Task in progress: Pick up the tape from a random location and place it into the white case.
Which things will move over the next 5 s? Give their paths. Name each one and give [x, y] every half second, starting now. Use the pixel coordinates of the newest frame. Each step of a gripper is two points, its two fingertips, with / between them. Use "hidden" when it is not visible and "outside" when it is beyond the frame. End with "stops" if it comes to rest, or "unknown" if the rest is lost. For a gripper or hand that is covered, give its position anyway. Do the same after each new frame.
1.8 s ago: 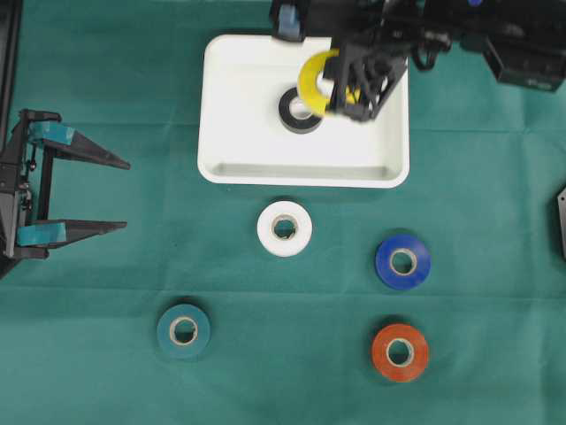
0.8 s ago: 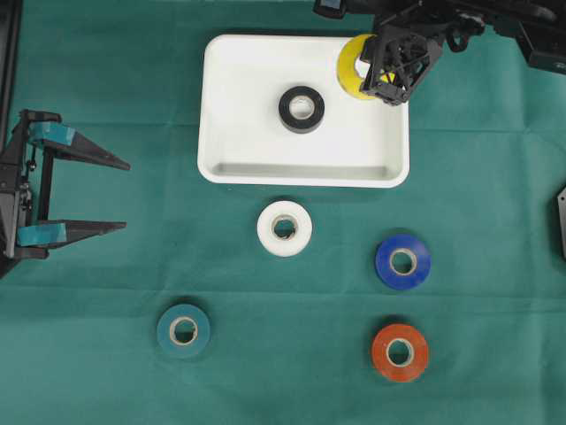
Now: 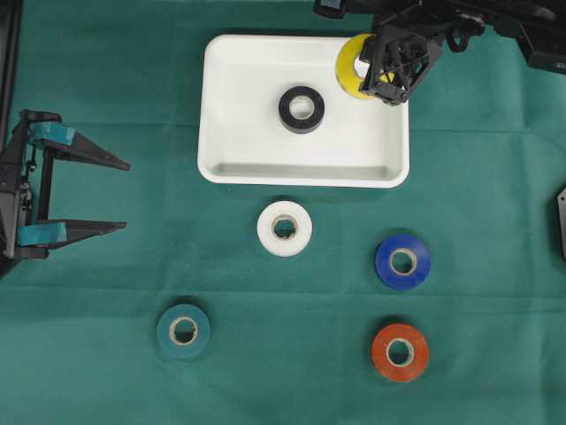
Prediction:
yellow tape roll: [368, 67] [363, 78] [359, 89] [352, 107] [352, 113] [353, 119] stops
robot's right gripper: [358, 55]/[368, 35] [358, 56]/[368, 35] [354, 69]/[363, 49] [344, 104]/[351, 86] [343, 112]/[350, 94] [343, 112]/[350, 94] [341, 121]/[359, 72] [356, 75]/[382, 19] [345, 82]/[369, 22] [312, 168]/[324, 103] [365, 178]/[374, 113]

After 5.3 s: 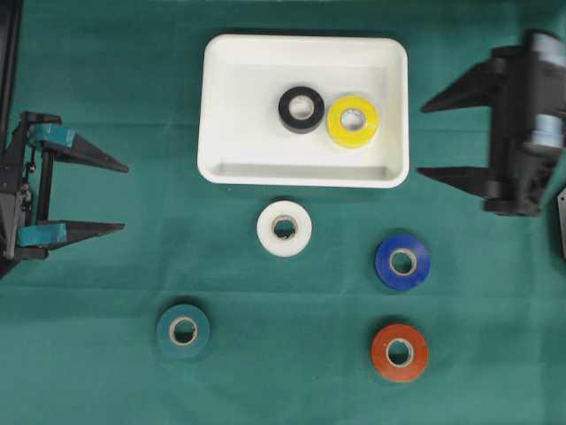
robot's left gripper: [128, 164]/[122, 232] [127, 164]/[122, 232] [127, 164]/[122, 231] [127, 166]/[121, 234] [127, 203]/[110, 271] [127, 220]/[107, 286] [166, 242]/[143, 308] [270, 275]/[249, 343] [377, 315]/[356, 387] [443, 337]/[423, 411] [440, 337]/[424, 410]
robot's right gripper: [419, 175]/[427, 107] [468, 196]/[473, 133] [470, 204]/[472, 144] stops

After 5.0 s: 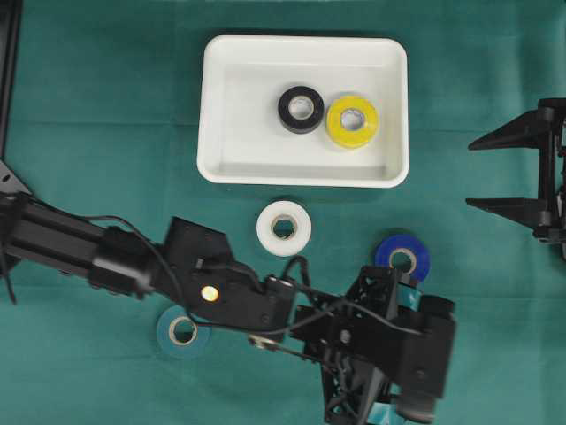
robot's left gripper: [439, 337]/[423, 410] [425, 349]/[408, 421] [426, 348]/[408, 420] [426, 349]/[408, 420] [415, 349]/[399, 415] [411, 347]/[397, 407] [406, 346]/[392, 403] [407, 348]/[393, 405] [401, 367]/[397, 384] [398, 369]/[395, 383] [399, 373]/[395, 387]

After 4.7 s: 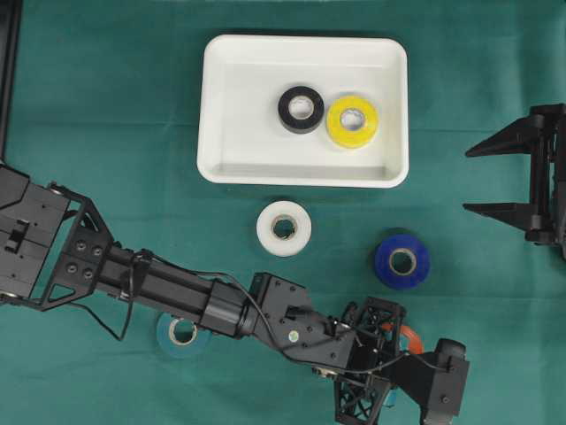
orange-red tape roll: [397, 351] [406, 352] [416, 354] [427, 354] [432, 353] [424, 350] [408, 343] [334, 314] [291, 287] [267, 261] [243, 235]
robot's left gripper: [400, 369]/[396, 384] [410, 379]/[406, 394] [419, 380]/[415, 398] [437, 382]/[431, 401] [435, 377]/[429, 396] [434, 377]/[429, 396] [411, 368]/[405, 387] [340, 336]/[336, 354] [243, 304]/[239, 322] [218, 296]/[214, 313] [226, 280]/[222, 298]

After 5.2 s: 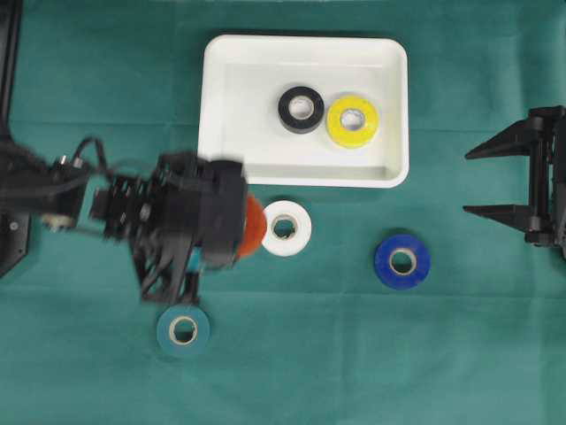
orange-red tape roll: [233, 225] [248, 133] [250, 79] [246, 66] [248, 69] [249, 71] [250, 71] [259, 93] [244, 103] [245, 105] [246, 108]
robot's left gripper: [237, 240]/[235, 257] [257, 136]/[260, 151] [257, 79]/[262, 92] [257, 77]/[262, 91] [258, 80]/[263, 94] [258, 81]/[263, 95] [260, 79]/[265, 93] [268, 101]/[273, 114] [253, 111]/[258, 122] [253, 111]/[258, 122] [247, 92]/[268, 139]

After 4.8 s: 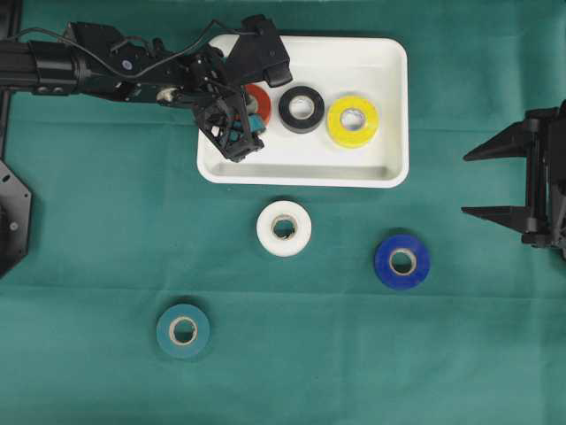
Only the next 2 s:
robot's left gripper: [249, 98]/[265, 133] [247, 92]/[268, 139] [250, 67]/[272, 119] [245, 64]/[267, 120] [276, 136]/[285, 199]

